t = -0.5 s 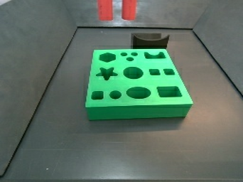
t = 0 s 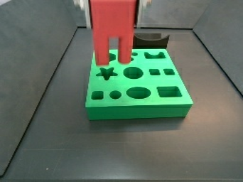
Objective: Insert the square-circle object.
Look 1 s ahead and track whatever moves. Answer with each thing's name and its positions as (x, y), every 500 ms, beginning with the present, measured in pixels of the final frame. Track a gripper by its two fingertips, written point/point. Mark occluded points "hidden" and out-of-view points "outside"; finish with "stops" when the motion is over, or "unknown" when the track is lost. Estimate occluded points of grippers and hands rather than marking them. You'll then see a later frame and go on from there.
red two-pronged peg: (113, 27) (107, 56) (105, 74)
robot gripper: (90, 28)/(137, 27) (87, 58)/(128, 55) (86, 76)/(124, 75)

